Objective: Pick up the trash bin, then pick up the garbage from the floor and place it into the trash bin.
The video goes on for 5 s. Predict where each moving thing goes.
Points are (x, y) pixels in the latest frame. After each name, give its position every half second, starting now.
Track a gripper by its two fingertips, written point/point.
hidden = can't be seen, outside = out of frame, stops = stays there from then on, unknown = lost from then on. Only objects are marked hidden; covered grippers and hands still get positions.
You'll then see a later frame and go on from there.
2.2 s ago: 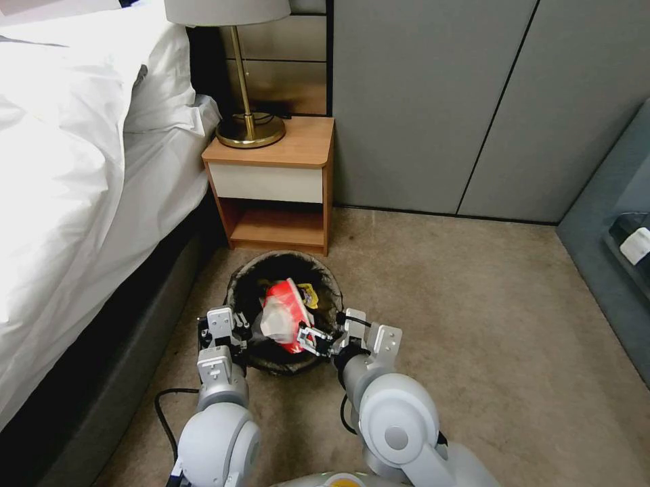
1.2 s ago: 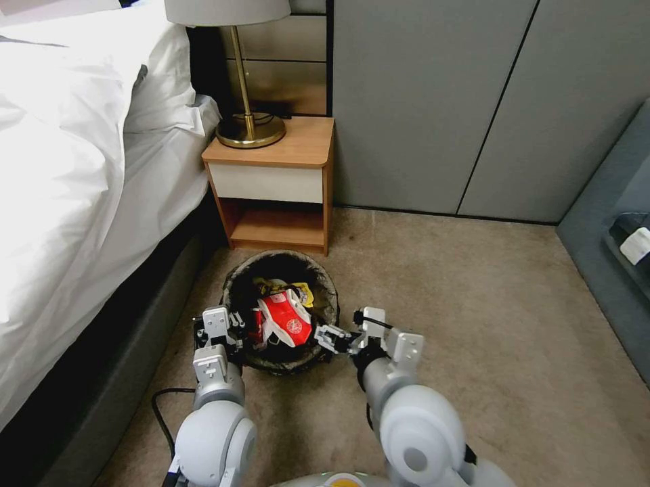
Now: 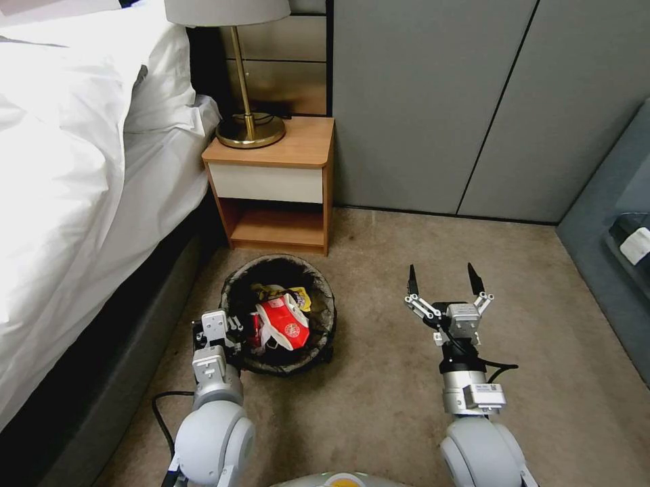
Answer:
crushed red and white paper cup: (282, 322) (283, 321) (288, 320) (294, 319) stops
gold foil snack bag: hidden (327, 359) (356, 362) (396, 366) (401, 367) (401, 367) (401, 367) (401, 367) (399, 365) (398, 354) (411, 315)
small yellow wrapper: (299, 299) (299, 298) (305, 295) (313, 292) (316, 293) stops
robot's right gripper: (468, 265)/(413, 267) (460, 263)/(406, 266) (455, 262)/(401, 266) (454, 261)/(401, 265) (408, 274)/(369, 297) (406, 301)/(374, 325) (409, 334)/(386, 361) (412, 352)/(392, 379) (405, 357)/(390, 375) (399, 361)/(395, 365) (404, 332)/(404, 332)

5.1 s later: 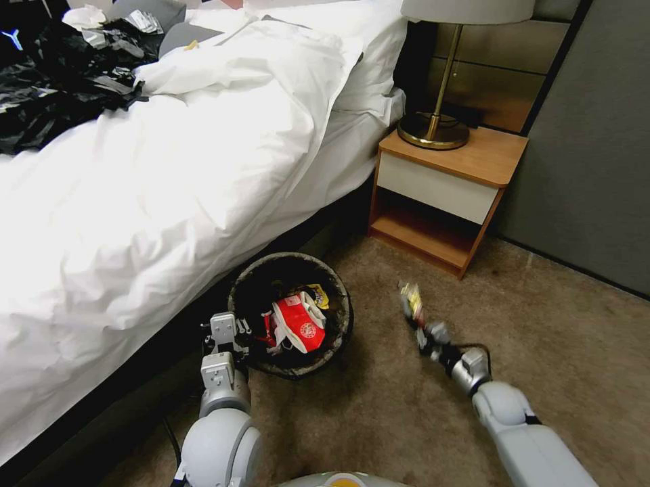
trash bin with black liner: (290, 316) (293, 318) (295, 321) (298, 324) (299, 325) (300, 326) (299, 331) (298, 338) (300, 350) (310, 380) (313, 389)
crushed red and white paper cup: (298, 322) (297, 325) (296, 328) (297, 331) (298, 332) (300, 329) (301, 334) (301, 341) (304, 353) (318, 384) (321, 393)
gold foil snack bag: (413, 307) (371, 305) (330, 302) (301, 299) (293, 307) (287, 334) (286, 346) (286, 353) (289, 365) (299, 394) (300, 403)
small yellow wrapper: (318, 296) (319, 299) (320, 301) (322, 304) (322, 306) (322, 306) (322, 312) (321, 319) (325, 332) (341, 367) (345, 376)
robot's left gripper: (231, 305)/(231, 305) (235, 309)/(235, 309) (235, 310)/(236, 310) (239, 311)/(239, 311) (242, 312)/(242, 312) (242, 312)/(242, 312) (242, 312)/(242, 312) (241, 316)/(241, 316) (242, 326)/(242, 326) (259, 345)/(259, 345) (260, 353)/(260, 353)
robot's right gripper: (408, 317)/(408, 317) (398, 236)/(398, 237) (303, 308)/(303, 308) (298, 318)/(298, 318) (293, 316)/(290, 320) (303, 312)/(280, 335) (313, 304)/(278, 340) (369, 244)/(320, 270) (451, 235)/(394, 249) (459, 242)/(402, 253) (432, 257)/(378, 273)

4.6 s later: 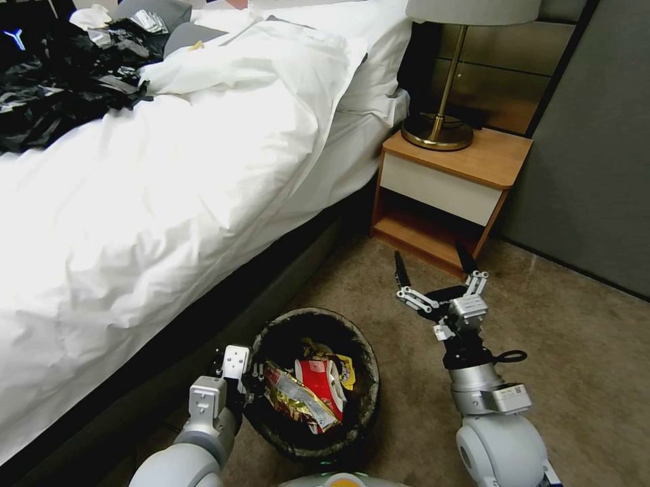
robot's right gripper: (454, 243)/(397, 255) (430, 260)/(376, 276) (416, 274)/(364, 295) (414, 274)/(363, 296) (413, 271)/(360, 295) stops

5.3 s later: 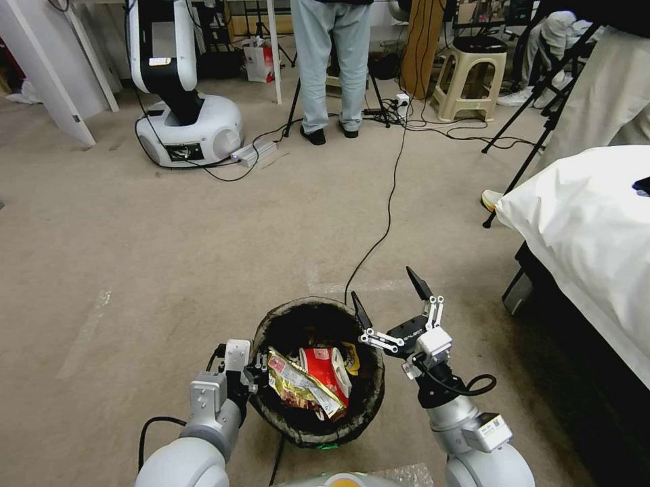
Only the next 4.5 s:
trash bin with black liner: (317, 372) (297, 349) (277, 326) (261, 317) (252, 330) (242, 343) (241, 340) (247, 325) stops
crushed red and white paper cup: (325, 375) (307, 352) (290, 328) (276, 319) (266, 332) (257, 346) (252, 346) (251, 333) stops
gold foil snack bag: (304, 386) (286, 365) (269, 344) (254, 337) (244, 349) (234, 361) (232, 348) (249, 315) (255, 313) (255, 313)
small yellow wrapper: (348, 358) (328, 334) (308, 310) (293, 300) (284, 314) (275, 327) (270, 335) hidden hidden hidden
robot's left gripper: (263, 338)/(263, 338) (258, 327)/(259, 327) (228, 297)/(228, 297) (205, 314)/(205, 314) (188, 339)/(188, 339) (180, 347)/(180, 347) (179, 348)/(199, 341) (173, 346)/(213, 331) (173, 340)/(215, 325) (168, 286)/(222, 280)
robot's right gripper: (407, 270)/(355, 295) (407, 269)/(355, 293) (407, 270)/(355, 294) (405, 271)/(353, 295) (404, 272)/(352, 296) (405, 273)/(353, 297) (404, 275)/(352, 299) (400, 277)/(348, 301) (397, 279)/(345, 304) (426, 273)/(373, 285)

